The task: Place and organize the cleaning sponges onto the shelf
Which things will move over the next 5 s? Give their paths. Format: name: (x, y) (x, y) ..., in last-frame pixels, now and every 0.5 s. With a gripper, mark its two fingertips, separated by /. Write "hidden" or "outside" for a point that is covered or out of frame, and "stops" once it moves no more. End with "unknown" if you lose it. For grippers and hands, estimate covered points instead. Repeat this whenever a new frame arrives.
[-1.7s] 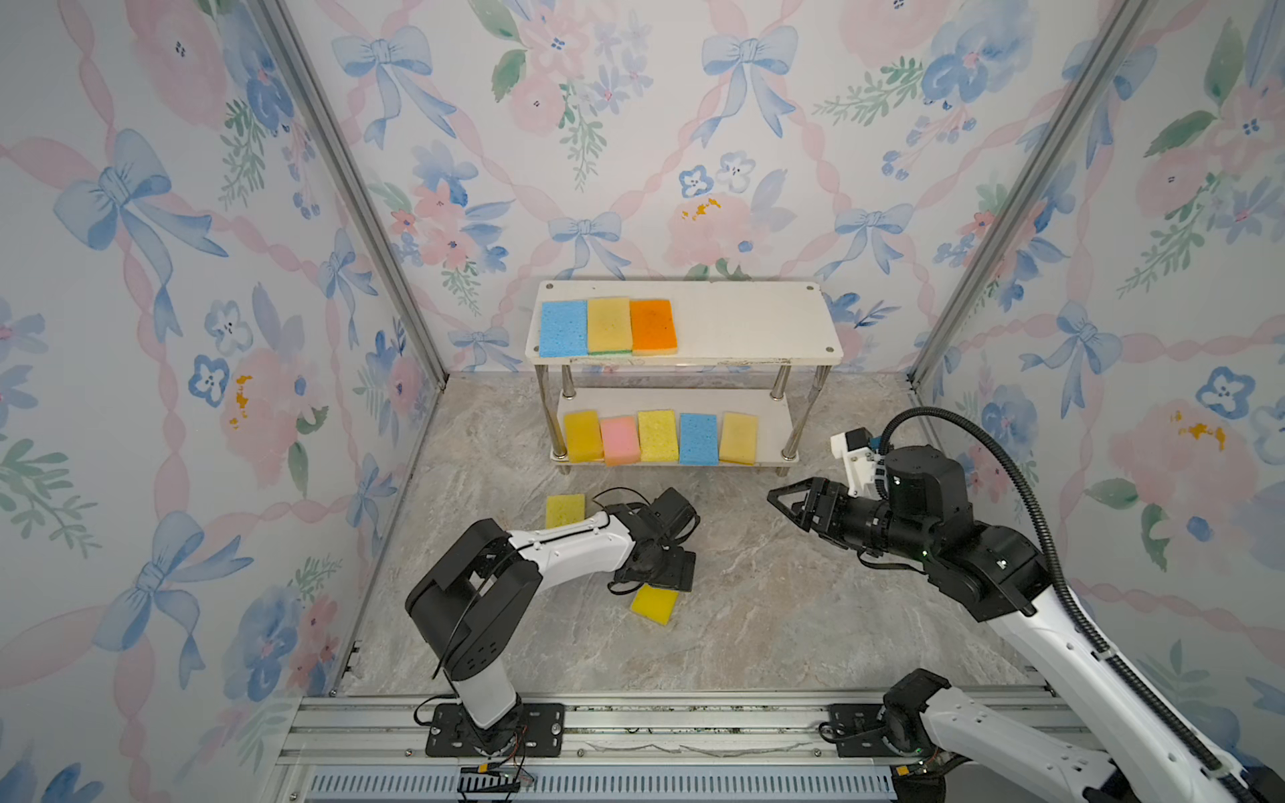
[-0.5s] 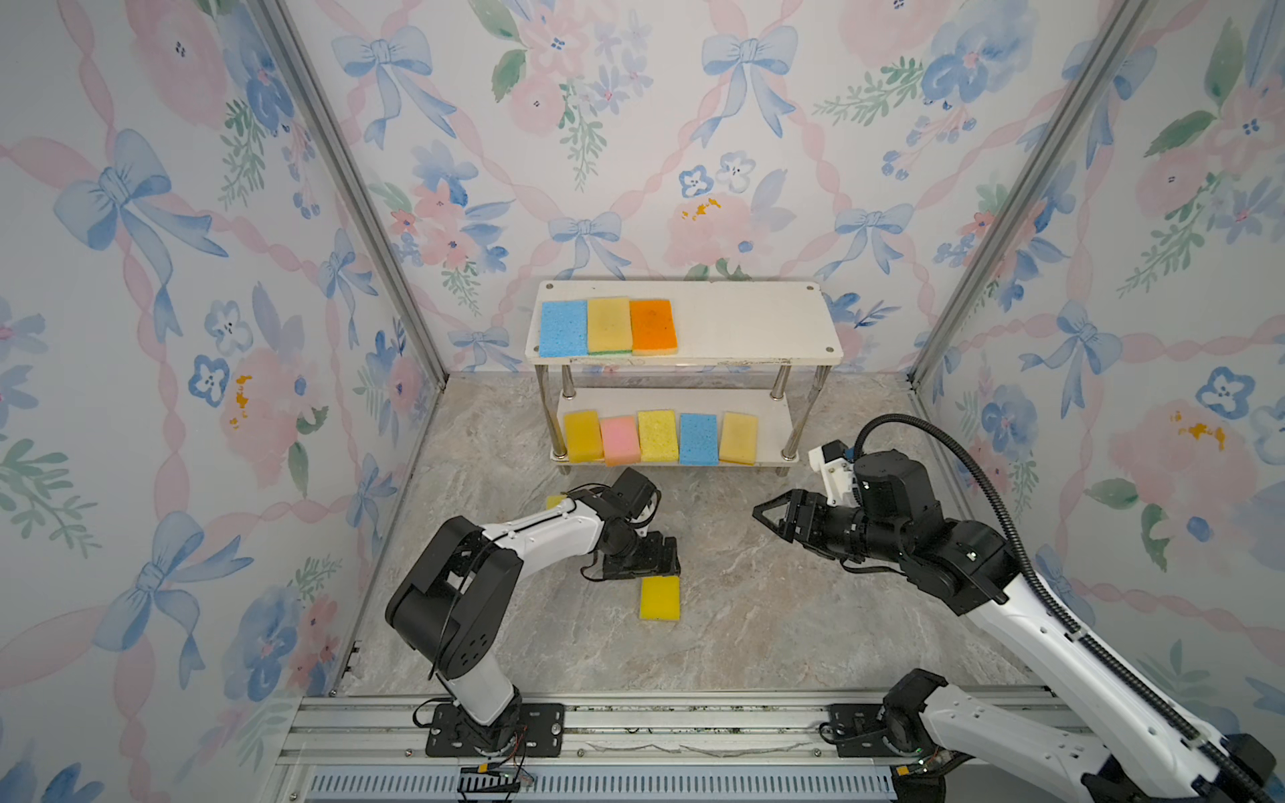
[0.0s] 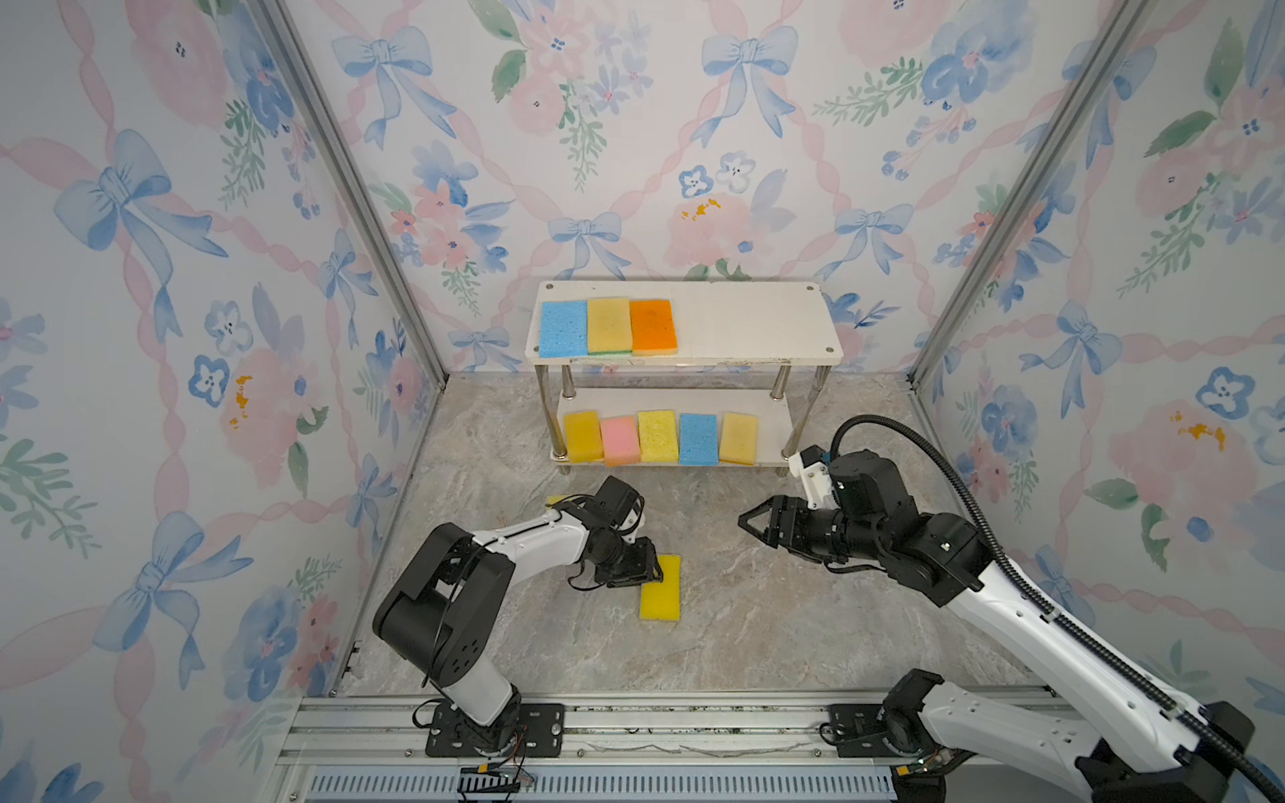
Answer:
bright yellow sponge: (661, 586) (668, 547) (675, 514) (679, 503) (681, 502) (683, 503) (704, 495) (732, 441) (754, 335) (730, 302) (700, 310)
robot's left gripper: (641, 577)/(660, 574) (652, 568)/(652, 568) (664, 510)/(664, 510) (668, 502)/(668, 502) (667, 500)/(668, 500) (663, 506)/(670, 500) (639, 521)/(665, 492) (630, 541)/(658, 513) (629, 546)/(657, 520) (623, 553)/(650, 528) (615, 560)/(641, 534)
robot's right gripper: (739, 521)/(765, 532) (737, 519)/(765, 530) (722, 523)/(752, 533) (702, 526)/(720, 531) (695, 528)/(707, 531) (702, 530)/(702, 530) (719, 530)/(720, 531) (750, 478)/(750, 478) (775, 371)/(775, 371) (738, 320)/(739, 321) (712, 337)/(712, 338)

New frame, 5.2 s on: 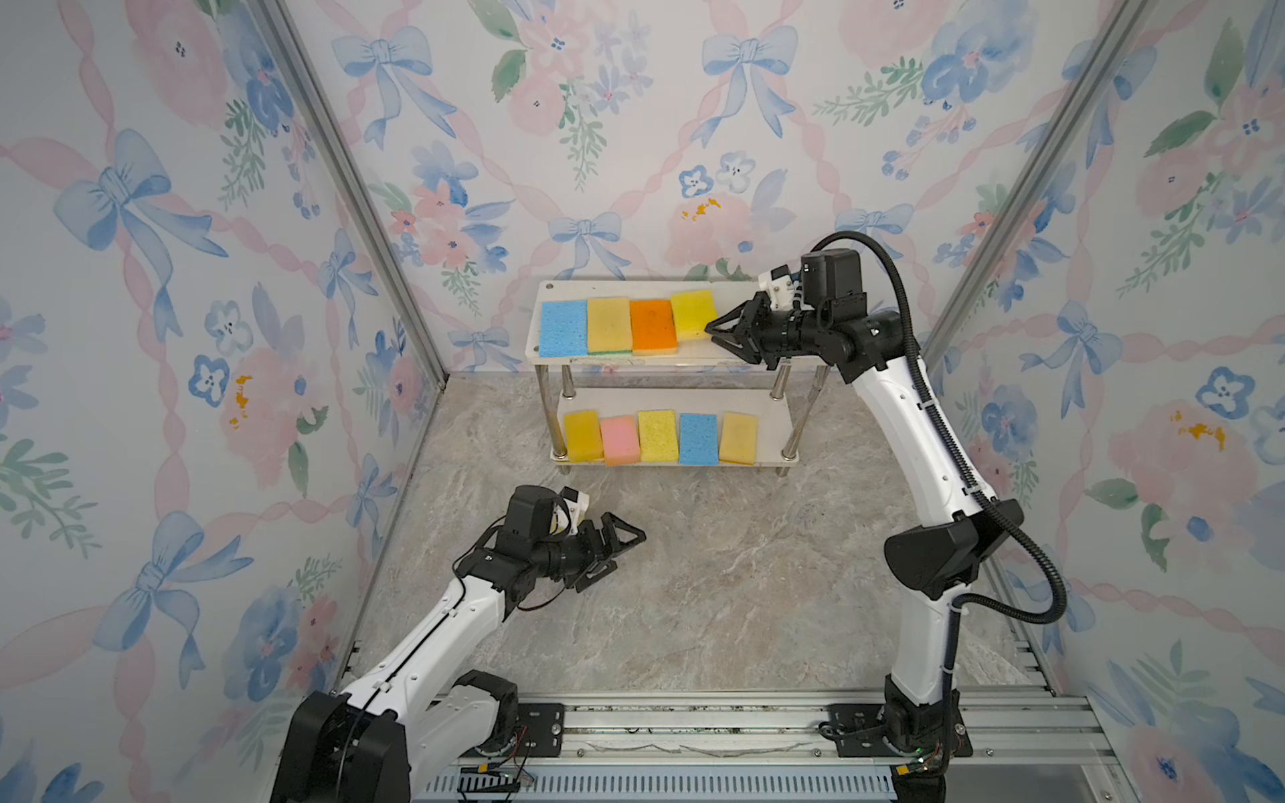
pale yellow porous sponge: hidden hidden hidden (564, 524) (564, 524) (571, 528) (583, 534) (617, 549) (655, 566) stops
robot's left gripper: (616, 561)/(642, 535) (616, 559)/(643, 533) (617, 554)/(645, 528) (583, 518)/(622, 498) (541, 524)/(588, 514) (537, 524)/(583, 518) (548, 526)/(581, 522) (623, 561)/(660, 558) (633, 551)/(675, 546) (632, 550)/(657, 548) (641, 560)/(643, 560)
robot's right gripper: (707, 327)/(713, 337) (707, 336)/(716, 348) (717, 338)/(730, 356) (726, 349)/(741, 368) (745, 418)/(763, 437) (751, 440)/(770, 458) (749, 442)/(768, 459) (743, 456)/(763, 474) (743, 463)/(764, 479) stops

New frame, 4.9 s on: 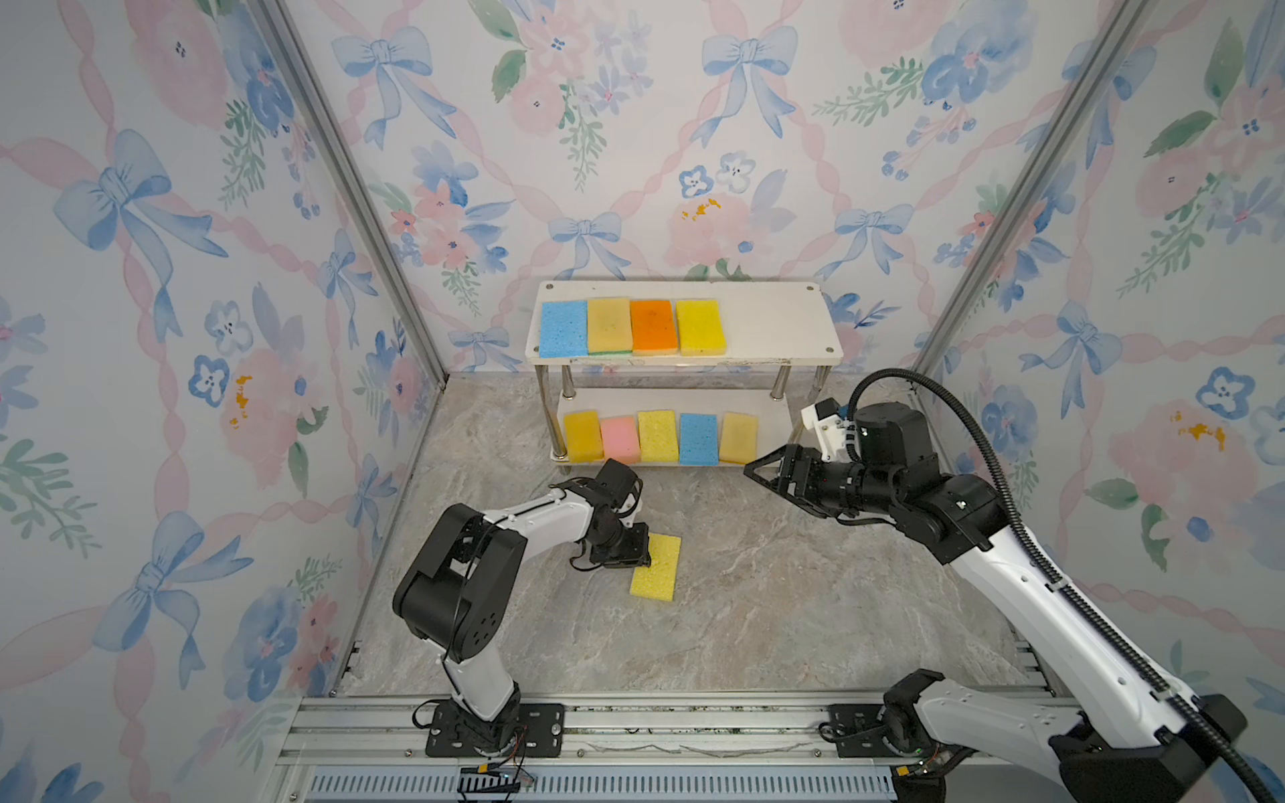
pale yellow porous sponge: (657, 566) (663, 556) (683, 516) (685, 511) (687, 508) (689, 508) (692, 511) (694, 517) (687, 514) (691, 503) (711, 476)
robot's left gripper: (637, 560)/(647, 559) (649, 551)/(649, 551) (670, 518)/(670, 518) (676, 513)/(677, 513) (676, 513)/(676, 512) (676, 512)/(677, 512) (670, 511)/(677, 505) (642, 531)/(671, 503) (615, 552)/(642, 524) (607, 555)/(637, 528) (599, 535)/(630, 505)
robot's right gripper: (746, 469)/(770, 484) (750, 474)/(778, 490) (715, 530)/(741, 542) (700, 532)/(720, 540) (705, 530)/(723, 537) (709, 530)/(718, 534) (713, 532)/(714, 532) (717, 533)/(717, 533) (716, 529)/(717, 529) (712, 525)/(713, 525) (722, 497)/(723, 497)

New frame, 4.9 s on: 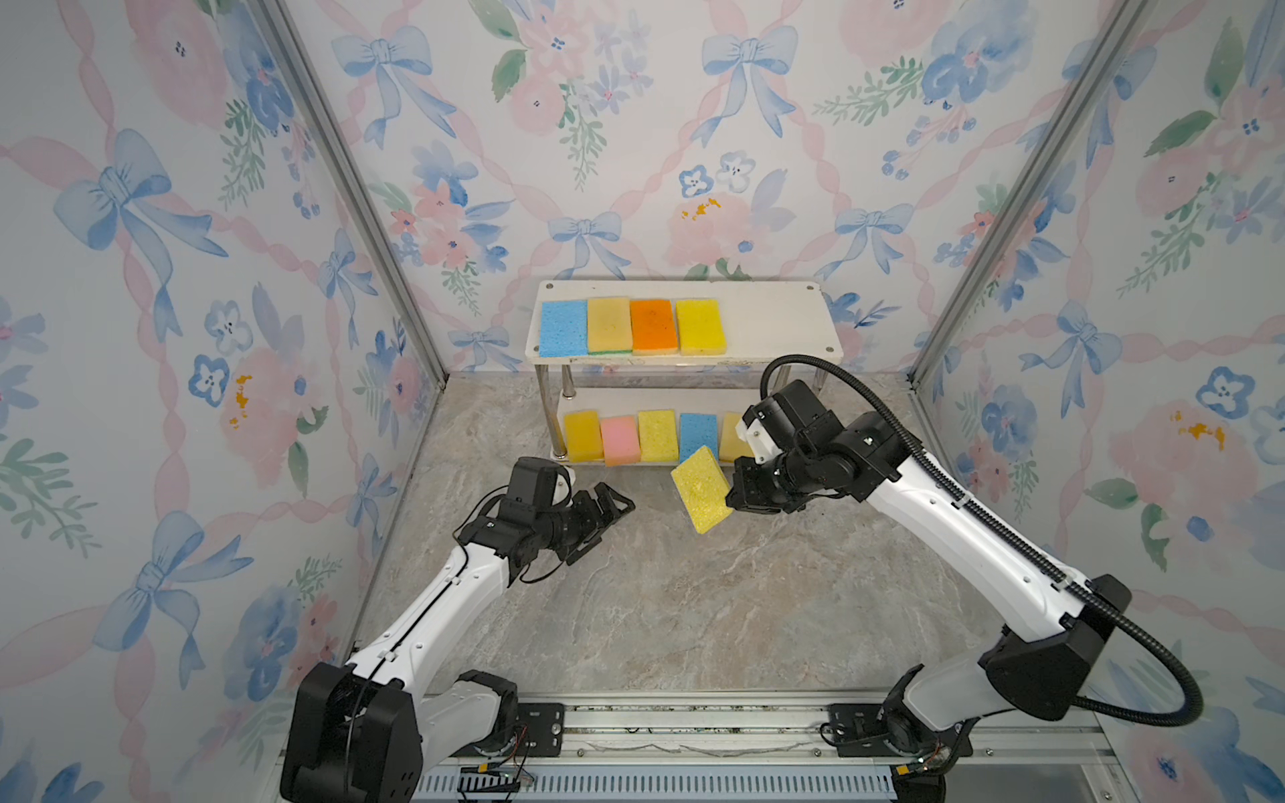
pale yellow porous sponge: (705, 490) (738, 423) (772, 356) (796, 304) (778, 306) (765, 312) (757, 321) (752, 325) stops
robot's left gripper: (601, 534)/(631, 504) (588, 545)/(618, 513) (591, 542)/(623, 514) (590, 548)/(622, 523) stops
robot's right gripper: (728, 502)/(729, 502) (704, 491)/(705, 491) (726, 432)/(726, 431) (841, 330)/(842, 330) (799, 310)/(799, 310) (788, 331)/(789, 332) (776, 339)/(777, 339) (771, 344)/(771, 344) (766, 342)/(767, 343) (760, 336)/(767, 350) (759, 329)/(771, 350)

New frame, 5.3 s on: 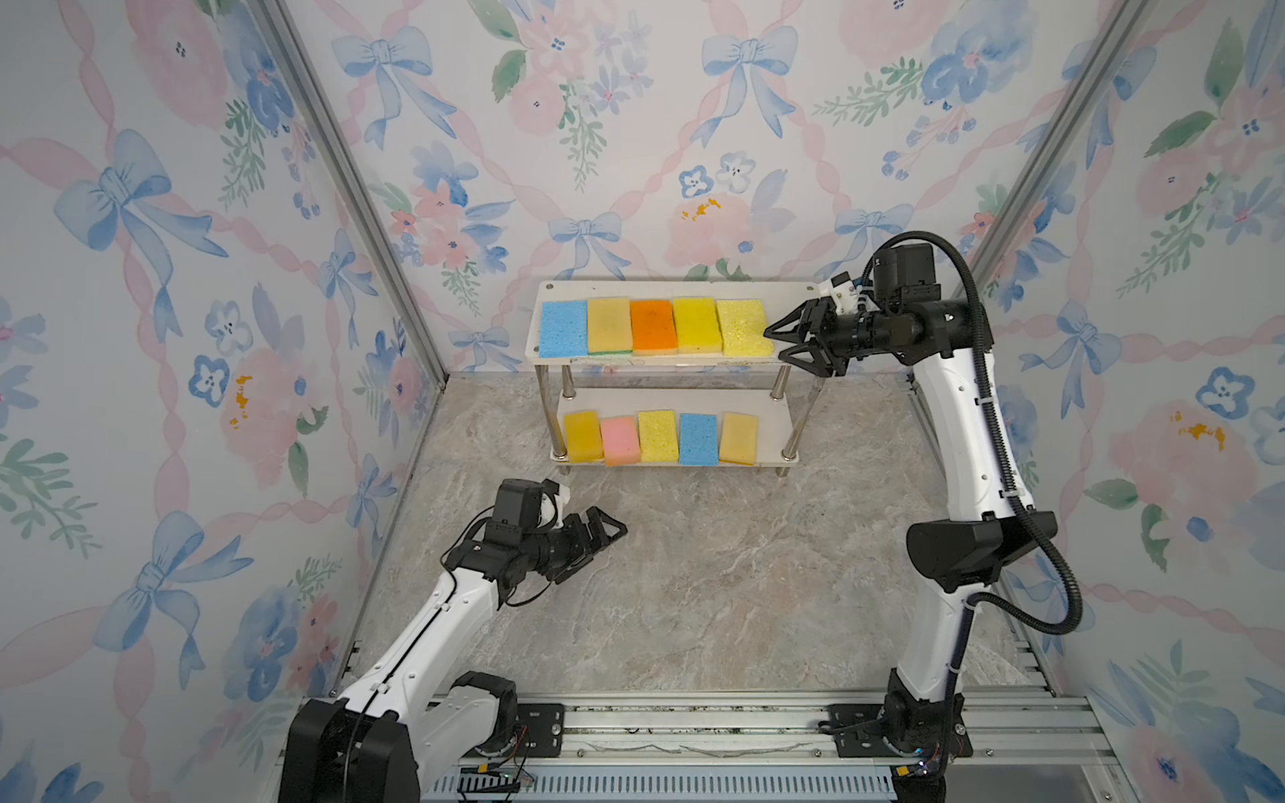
robot's left gripper: (592, 552)/(623, 527) (592, 549)/(623, 525) (587, 539)/(619, 516) (568, 508)/(604, 490) (514, 503)/(562, 486) (479, 505)/(531, 490) (472, 506)/(523, 489) (483, 498)/(530, 485) (497, 473)/(544, 465) (498, 484)/(547, 479) (486, 486)/(536, 477)
robot's right gripper: (765, 333)/(779, 354) (777, 334)/(794, 357) (810, 365)/(833, 385) (836, 397)/(869, 417) (830, 441)/(878, 440) (819, 470)/(864, 466) (811, 475)/(854, 472) stops

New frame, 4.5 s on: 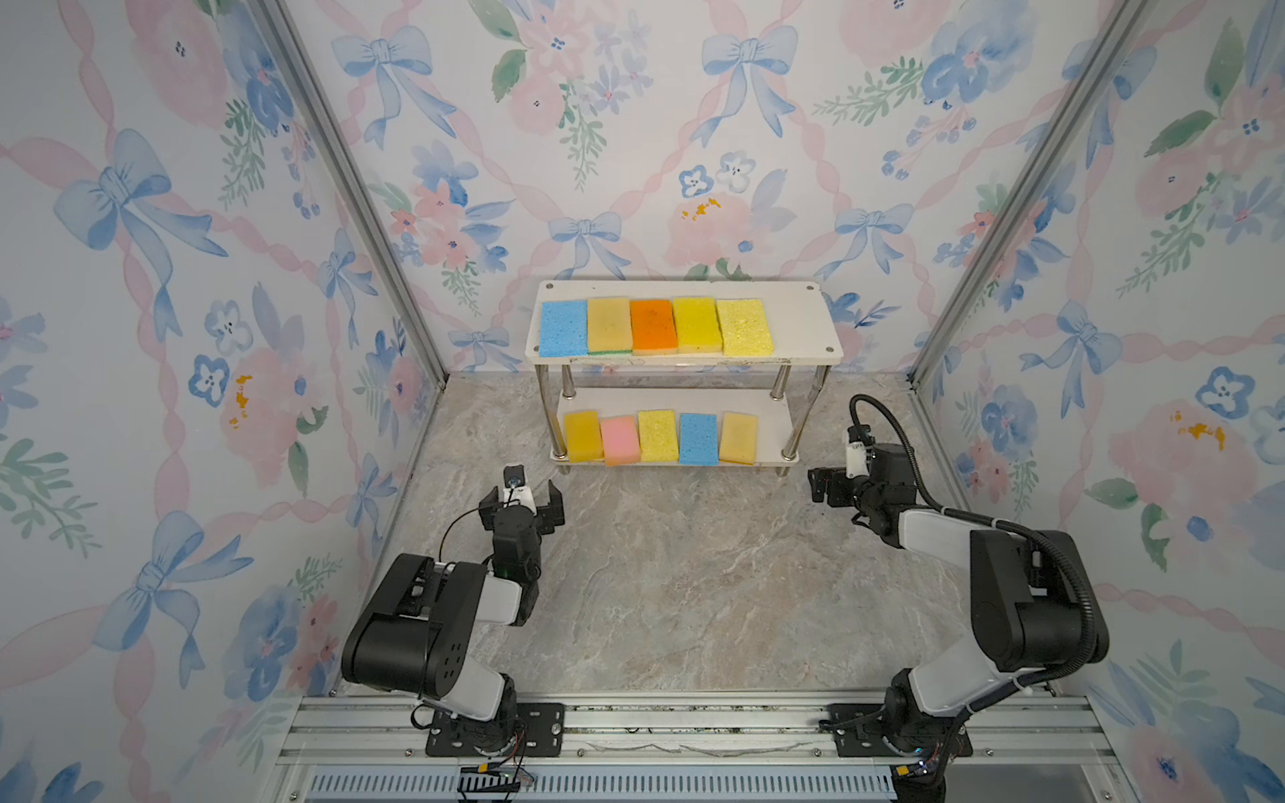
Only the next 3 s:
robot's right gripper: (810, 474)/(853, 472) (815, 479)/(858, 478) (823, 498)/(867, 497) (823, 478)/(867, 477) stops

